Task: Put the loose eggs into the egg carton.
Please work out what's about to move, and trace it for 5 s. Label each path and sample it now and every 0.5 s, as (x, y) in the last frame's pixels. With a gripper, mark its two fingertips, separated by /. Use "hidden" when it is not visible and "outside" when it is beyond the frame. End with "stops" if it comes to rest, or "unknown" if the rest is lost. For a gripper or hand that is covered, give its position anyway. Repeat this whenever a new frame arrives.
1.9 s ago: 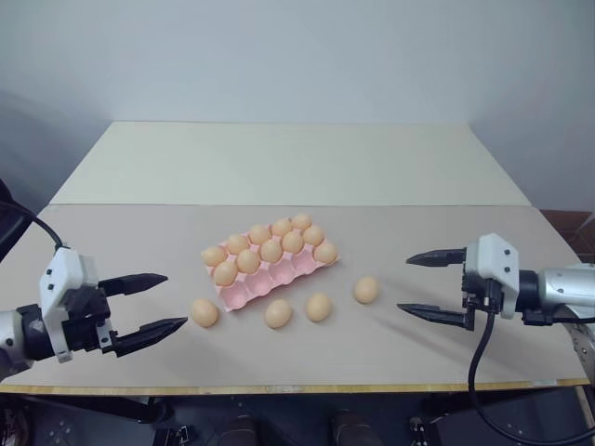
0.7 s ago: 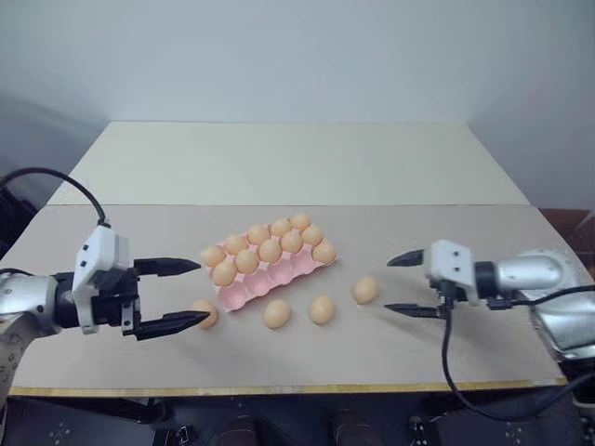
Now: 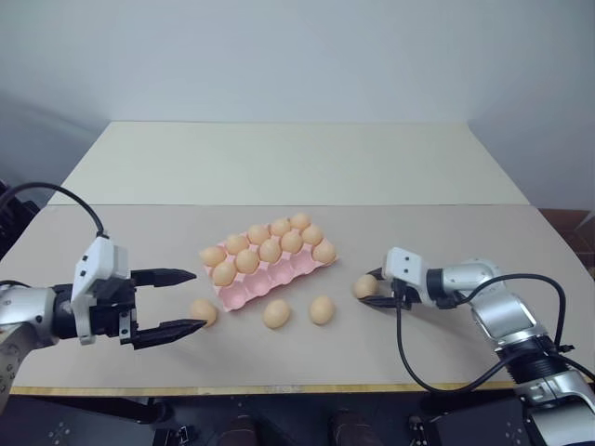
brown egg: (365, 288) (317, 239) (304, 262) stops
brown egg: (322, 309) (322, 309) (322, 309) (322, 309) (322, 309) (322, 309) (321, 309) (298, 270) (282, 268) stops
left gripper: (197, 276)/(207, 321) (171, 230)/(192, 266) (175, 240)/(194, 278) (170, 257)/(180, 300) (178, 265)/(186, 309) (185, 273)/(191, 317) (191, 279)/(195, 325) (181, 260)/(192, 302) (175, 259)/(189, 300) (163, 269)/(177, 309) (151, 274)/(167, 315)
right gripper: (364, 276)/(358, 300) (319, 228)/(310, 255) (305, 234)/(293, 269) (372, 266)/(366, 309) (350, 275)/(345, 316) (328, 285)/(323, 323) (310, 294)/(305, 326) (287, 255)/(280, 282) (277, 242)/(266, 277) (336, 250)/(326, 291) (384, 257)/(376, 300)

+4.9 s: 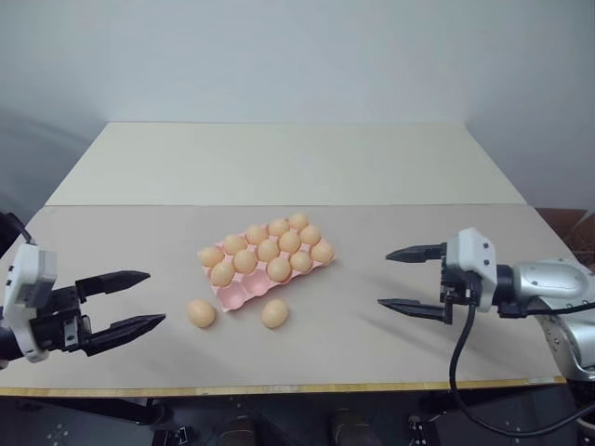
brown egg: (276, 314) (276, 314) (276, 314) (276, 314) (276, 314) (273, 304) (261, 282) (254, 276) (257, 282) stops
left gripper: (151, 275)/(166, 315) (152, 272)/(168, 314) (174, 280)/(185, 324) (205, 290)/(213, 337) (210, 295)/(214, 344) (187, 285)/(194, 333) (160, 274)/(174, 320) (162, 272)/(177, 317) (165, 270)/(178, 315) (174, 277)/(184, 321) (200, 289)/(208, 329)
right gripper: (385, 257)/(377, 300) (378, 257)/(371, 301) (337, 271)/(333, 317) (320, 275)/(319, 323) (289, 290)/(291, 330) (271, 287)/(272, 320) (262, 266)/(260, 295) (276, 247)/(271, 283) (337, 240)/(329, 283) (384, 240)/(373, 284) (376, 240)/(365, 286)

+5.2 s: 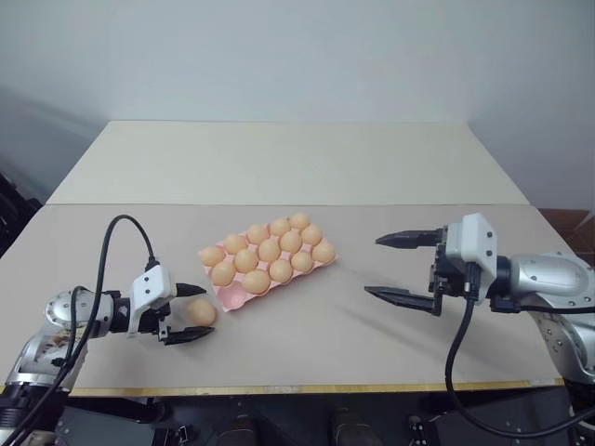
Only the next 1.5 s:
brown egg: (203, 313) (187, 299) (204, 286) (225, 293)
left gripper: (206, 291)/(216, 329) (194, 284)/(200, 312) (206, 267)/(212, 296) (213, 260)/(221, 297)

